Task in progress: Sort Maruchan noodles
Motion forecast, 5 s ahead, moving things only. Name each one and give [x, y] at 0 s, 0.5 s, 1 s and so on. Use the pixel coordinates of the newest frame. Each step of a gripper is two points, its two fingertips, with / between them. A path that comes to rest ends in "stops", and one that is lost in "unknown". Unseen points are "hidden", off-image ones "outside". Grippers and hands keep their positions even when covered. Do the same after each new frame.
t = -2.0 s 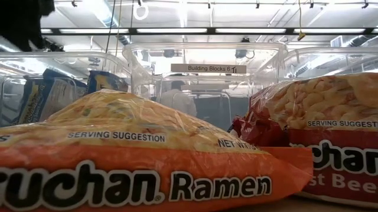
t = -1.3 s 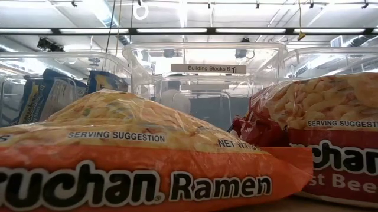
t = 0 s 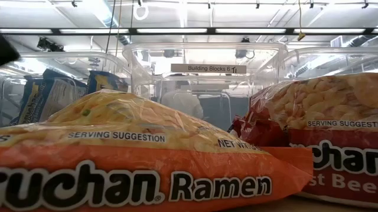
orange ramen packet: [133, 159] hidden hidden hidden [198, 11] [190, 17] [181, 30] [178, 42] [186, 45] [190, 44] [191, 42]
robot's left gripper: outside [46, 174]/[8, 186] outside outside outside outside [172, 2]/[172, 1] [170, 24]/[170, 23] [176, 29]/[176, 28] [183, 25]/[183, 23] [185, 22]/[185, 21]
robot's right gripper: outside outside outside outside outside outside outside outside outside [193, 18]/[199, 24] [195, 28]/[197, 31]

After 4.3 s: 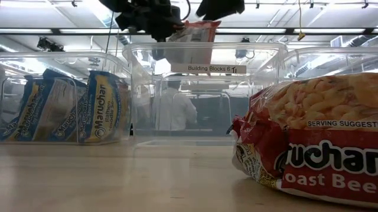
orange ramen packet: [190, 45] [190, 43] [194, 42] [217, 43] [238, 60] [239, 83] [234, 94] [236, 100] [239, 109] stops
robot's left gripper: [182, 26]/[182, 25] [184, 23]/[184, 21] [185, 21]/[185, 19] [181, 20]/[179, 4] [157, 18]/[161, 9] [155, 5]/outside [154, 7]/outside [149, 4]/outside [147, 4]/outside [146, 7]/outside [146, 7]/outside
robot's right gripper: [198, 16]/[203, 23] [192, 24]/[196, 29] [197, 31]/[197, 32] [212, 23]/[212, 23] [245, 47]/[245, 48] [232, 60]/[233, 60] [242, 84]/[243, 84] [232, 89]/[233, 89] [234, 94]/[240, 95] [236, 89]/[246, 90] [206, 72]/[215, 74]

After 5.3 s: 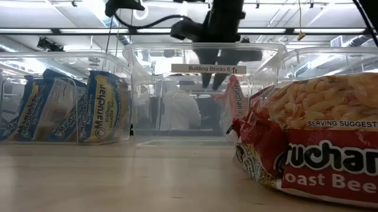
orange ramen packet: [236, 110] [249, 114] stops
robot's left gripper: [144, 9]/outside [144, 10]/outside [142, 8]/outside outside outside outside outside outside outside outside outside
robot's right gripper: [209, 87]/[218, 90] [238, 93]/[246, 93] [214, 61]/[222, 63] [229, 34]/[240, 36] [264, 90]/[277, 85] [276, 111]/[292, 109] [259, 128]/[271, 123] [264, 137]/[274, 132] [268, 138]/[273, 135] [262, 123]/[262, 123] [240, 68]/[240, 69]

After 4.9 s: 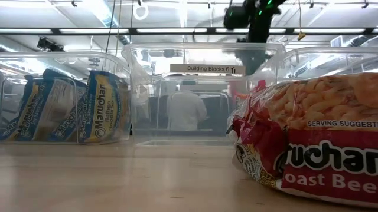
orange ramen packet: [243, 97] [223, 44] [205, 38] [196, 47] [210, 78] [225, 95] [229, 93] [226, 100] [227, 104] [226, 109] [225, 111]
robot's left gripper: outside outside outside outside outside outside outside [150, 10]/outside [181, 57]/[183, 50] [183, 70]/[186, 64] [174, 45]/[176, 37]
robot's right gripper: [245, 80]/[245, 80] [219, 17]/[219, 17] [202, 14]/[202, 14] [191, 35]/[191, 36] [218, 51]/[218, 51] [236, 77]/[236, 77] [242, 77]/[242, 78] [234, 82]/[235, 83] [241, 85]/[243, 86] [239, 79]/[243, 80] [235, 10]/[238, 14]

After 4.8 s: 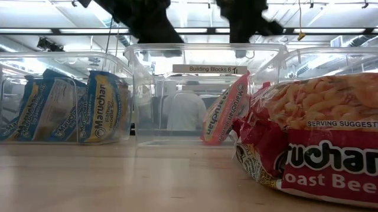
robot's left gripper: [181, 55]/[184, 47] [166, 27]/[166, 18] outside outside outside outside outside stops
robot's right gripper: [232, 46]/[236, 48] outside outside outside outside outside outside outside outside outside outside

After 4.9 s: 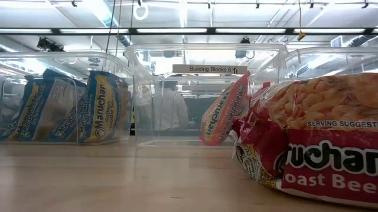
orange ramen packet: [252, 115] [252, 115] [252, 115] [252, 115] [252, 115] [252, 115] [252, 115] [249, 115] [246, 114] stops
orange ramen packet: hidden hidden hidden hidden [197, 23] [189, 50] [189, 52] [191, 43] [193, 34] [195, 27] [197, 25]
clear plastic bin with label: [207, 95] [207, 95] [207, 95] [207, 95] [207, 95] [207, 95] [207, 95] [204, 95] [201, 96] stops
robot's left gripper: outside outside outside outside outside [152, 30]/[154, 14] [166, 60]/[166, 48] [169, 69]/[170, 57] [169, 67]/[170, 55] [165, 17]/outside outside
robot's right gripper: outside outside outside outside outside [179, 21]/[180, 21] [177, 14]/[177, 14] [181, 34]/[181, 34] [175, 9]/[175, 9] outside outside

